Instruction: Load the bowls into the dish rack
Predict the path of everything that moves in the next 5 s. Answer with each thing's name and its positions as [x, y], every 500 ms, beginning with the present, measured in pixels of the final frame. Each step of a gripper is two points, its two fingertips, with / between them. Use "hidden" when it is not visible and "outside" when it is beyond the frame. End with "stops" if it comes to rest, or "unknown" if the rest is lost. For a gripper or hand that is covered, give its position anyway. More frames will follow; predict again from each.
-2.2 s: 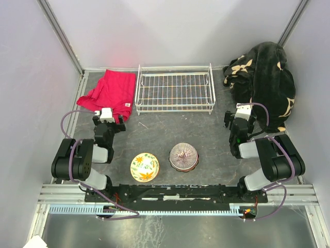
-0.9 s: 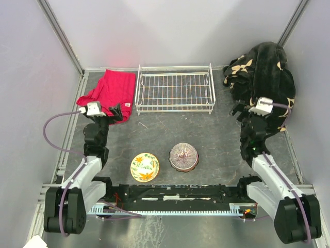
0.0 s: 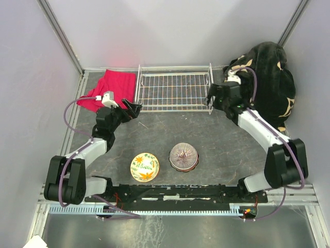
white wire dish rack: [175, 90] [175, 89] [175, 88] [174, 89] [174, 95] [174, 106] [173, 117] [173, 118] [174, 118] [176, 118] [177, 118]
robot's left gripper: [129, 109]/[141, 106] [122, 106]/[134, 101] [124, 109]/[136, 104] [122, 109]/[134, 104] [124, 108]/[137, 104] [124, 108]/[138, 104] [126, 111]/[141, 107] [133, 105]/[150, 104] [160, 111]/[177, 117] [160, 111]/[179, 118] [147, 136]/[166, 142]
robot's right gripper: [206, 100]/[222, 104] [204, 100]/[221, 102] [204, 93]/[220, 95] [209, 99]/[215, 100] [212, 108]/[212, 108] [216, 124]/[216, 124] [215, 129]/[217, 128] [209, 126]/[227, 125] [211, 127]/[224, 127] [217, 127]/[226, 127] [211, 124]/[229, 124]

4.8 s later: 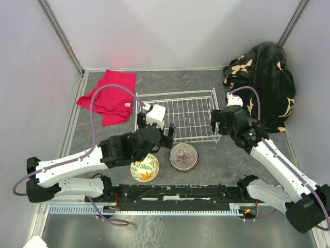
robot's left gripper: [154, 124]/[174, 131] [148, 148]/[165, 154] [148, 161]/[161, 165] [150, 161]/[162, 165] [151, 163]/[161, 166] [157, 163]/[158, 163] [160, 163]/[161, 163] [158, 162]/[162, 163] [157, 162]/[161, 163] [155, 163]/[160, 165] [154, 163]/[160, 165]

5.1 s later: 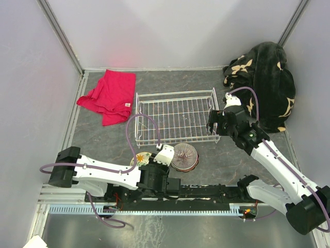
robot's left gripper: [154, 163]/[160, 165] [158, 164]/[158, 164] [156, 162]/[156, 162] [155, 160]/[155, 160] [155, 161]/[156, 161] [152, 161]/[159, 163] [146, 158]/[164, 164] [151, 157]/[159, 160] [155, 159]/[155, 159] [155, 162]/[156, 162] [154, 163]/[156, 164]

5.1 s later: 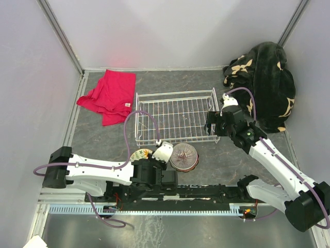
yellow floral bowl: [144, 163] [144, 163] [144, 163] [147, 162] [148, 160] [158, 144] [159, 115] [156, 103] [157, 105] [157, 107] [155, 106]
robot's left gripper: [154, 163]/[156, 164] [156, 164]/[157, 164] [156, 165]/[156, 165] [156, 163]/[156, 163] [158, 162]/[158, 162] [170, 150]/[170, 150] [163, 105]/[163, 105] [156, 100]/[156, 100] [159, 100]/[159, 100] [158, 101]/[158, 101] [154, 100]/[154, 100]
robot's right gripper: [205, 127]/[222, 127] [205, 127]/[222, 127] [205, 128]/[222, 127] [204, 128]/[221, 127] [204, 128]/[221, 127] [204, 127]/[221, 127] [205, 127]/[222, 126] [204, 116]/[221, 115] [180, 103]/[198, 99] [174, 105]/[191, 100] [176, 104]/[192, 100]

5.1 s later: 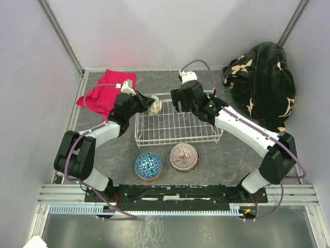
yellow floral bowl: [154, 105] [153, 104] [151, 103] [150, 103] [150, 103] [147, 103] [144, 103] [142, 104] stops
robot's left gripper: [153, 100]/[153, 100] [152, 99]/[152, 99] [148, 97]/[148, 97] [147, 96]/[147, 96] [147, 96]/[147, 96] [139, 95]/[139, 95] [132, 98]/[134, 96] [130, 102]/[135, 99] [127, 105]/[132, 102] [118, 117]/[124, 114] [119, 120]/[125, 117]
robot's right gripper: [176, 105]/[192, 100] [176, 105]/[192, 100] [175, 107]/[192, 102] [180, 110]/[194, 107] [181, 116]/[192, 113] [181, 116]/[192, 113] [180, 116]/[192, 113] [179, 115]/[190, 113] [178, 115]/[189, 113] [180, 115]/[192, 113] [185, 114]/[197, 112]

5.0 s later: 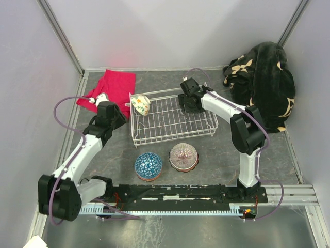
white wire dish rack: [172, 115] [172, 115] [173, 115] [176, 111] [180, 107] [181, 105] [182, 104] stops
yellow floral bowl: [140, 104] [140, 104] [141, 104] [145, 101] [149, 97] [151, 95] stops
robot's left gripper: [119, 120]/[125, 116] [122, 119]/[129, 116] [132, 121]/[139, 119] [137, 116]/[137, 116] [142, 109]/[142, 109] [143, 109]/[143, 109] [144, 108]/[144, 108] [145, 108]/[145, 108] [146, 107]/[146, 107] [146, 108]/[148, 107] [143, 104]/[149, 103]
robot's right gripper: [185, 114]/[198, 112] [185, 113]/[199, 110] [185, 112]/[199, 110] [192, 110]/[201, 110] [192, 109]/[205, 108] [174, 101]/[187, 99] [160, 96]/[173, 94] [154, 88]/[166, 87] [149, 97]/[160, 94] [153, 94]/[166, 90] [174, 91]/[190, 88]

